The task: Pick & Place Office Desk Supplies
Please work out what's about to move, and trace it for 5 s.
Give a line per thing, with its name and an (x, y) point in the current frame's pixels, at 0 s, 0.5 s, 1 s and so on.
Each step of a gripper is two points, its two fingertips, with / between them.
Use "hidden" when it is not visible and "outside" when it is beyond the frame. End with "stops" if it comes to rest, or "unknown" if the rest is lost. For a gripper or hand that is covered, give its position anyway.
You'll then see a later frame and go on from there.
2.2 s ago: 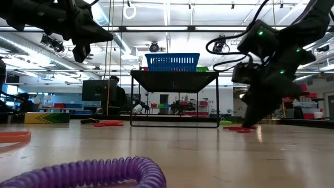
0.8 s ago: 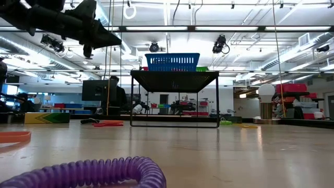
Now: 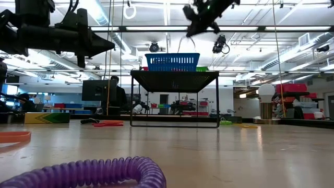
robot's left gripper: (115, 46)/(115, 45) (113, 47)/(114, 47) (113, 47)/(113, 46) (113, 47)/(113, 47) (113, 49)/(113, 49) (113, 50)/(113, 49) (113, 51)/(113, 50) (117, 51)/(117, 51) (113, 55)/(113, 55) (32, 79)/(32, 78) outside
robot's right gripper: (186, 35)/(186, 35) (185, 61)/(186, 61) (184, 61)/(192, 64) (185, 62)/(197, 71) (183, 58)/(198, 66) (183, 53)/(199, 63) (196, 65)/(213, 73) (202, 48)/(209, 53) (225, 36)/(226, 37) (230, 34)/(230, 34) (231, 35)/(231, 35)

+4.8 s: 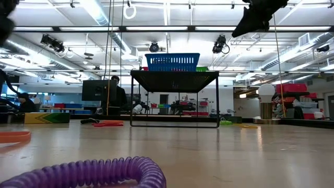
pink rubber band: hidden hidden hidden hidden hidden (157, 8) (170, 9) (182, 10) (188, 16) (191, 23) hidden
robot's left gripper: outside outside outside outside (88, 29)/(88, 29) (159, 17)/(159, 17) (184, 1)/(184, 1) outside (173, 15)/(173, 11) (145, 38)/(145, 38) (138, 46)/(138, 45)
robot's right gripper: (232, 37)/(233, 37) (230, 34)/(231, 34) (229, 32)/(229, 33) (228, 31)/(228, 31) (226, 29)/(226, 29) (215, 21)/(215, 22) (195, 7)/(196, 16) (178, 4)/(180, 15) (181, 10)/(181, 11) (188, 19)/(188, 19) (189, 61)/(189, 61)

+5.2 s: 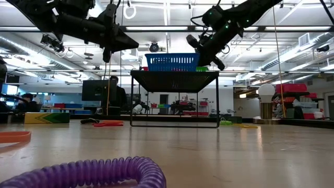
orange rubber band: (13, 137) (13, 137) (13, 137) (13, 137) (13, 137) (13, 137) (13, 137) (14, 137) (17, 137) (18, 137) (21, 134)
robot's left gripper: (138, 46)/(139, 45) (137, 50)/(138, 49) (137, 52)/(137, 52) (123, 75)/(123, 75) (53, 68)/(53, 66) (8, 108)/(5, 102) (3, 131)/outside (10, 143)/(6, 142) (25, 143)/(21, 141) (26, 141)/(21, 138) (29, 139)/(29, 139)
robot's right gripper: (189, 69)/(190, 69) (188, 67)/(196, 72) (201, 40)/(204, 42) (213, 39)/(213, 40) (214, 34)/(214, 35) stops

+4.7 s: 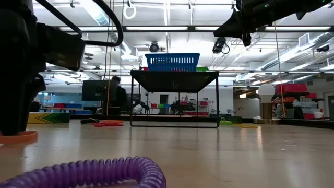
orange rubber band: (17, 137) (24, 131) (105, 64) (170, 11) (173, 14) (176, 16) hidden hidden hidden hidden hidden
robot's left gripper: (28, 139)/(24, 138) (39, 126)/(38, 126) (129, 43)/(129, 43) (172, 6)/(172, 6) (172, 3)/(172, 3) (162, 4)/outside (150, 23)/(151, 19) (149, 24)/(149, 24) (148, 26)/(148, 25) (147, 30)/(147, 30) (146, 39)/(146, 38)
robot's right gripper: (213, 34)/(214, 35) (214, 35)/(214, 36) (216, 36)/(216, 36) (202, 1)/(202, 10) (164, 5)/(169, 22) (164, 11)/(164, 12) (187, 47)/(187, 47) (190, 69)/(193, 71) (187, 64)/(196, 69) (206, 46)/(207, 47) (229, 63)/(230, 63)

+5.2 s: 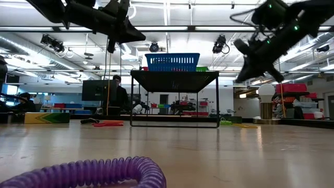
small black cord bundle: (90, 121) (90, 121) (90, 121) (90, 121) (90, 121) (91, 121) (103, 95) (122, 53) (155, 47) (164, 52) hidden
robot's left gripper: (145, 38)/(145, 38) (137, 49)/(137, 49) (115, 75)/(115, 75) (98, 104)/(99, 104) (88, 115)/(92, 114) (86, 124)/(87, 124) (102, 104)/(102, 104) (117, 50)/(117, 50) (154, 45)/(154, 45) (166, 52)/(167, 51) (159, 35)/(162, 30)
robot's right gripper: (235, 80)/(235, 81) (243, 97)/(245, 98) (242, 96)/(244, 97) (242, 96)/(244, 97) (243, 96)/(245, 97) (239, 93)/(241, 93) (235, 87)/(235, 87) stops

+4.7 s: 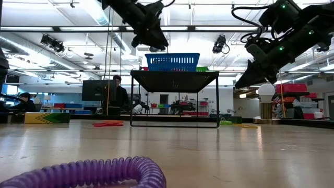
yellow and green crayon box: (47, 118) (47, 118) (47, 118) (48, 118) (48, 118) (50, 118) (57, 116) (65, 121) (67, 124) (67, 124) (85, 126)
robot's left gripper: (165, 50)/(168, 47) (145, 31)/(146, 28) (79, 75)/(79, 74) (55, 104)/(59, 107) (43, 118)/(45, 122) (48, 115)/(48, 115) (45, 103)/(45, 103) (105, 99)/(105, 99) (87, 92)/(88, 90) (37, 116)/(37, 116) (62, 107)/(62, 106)

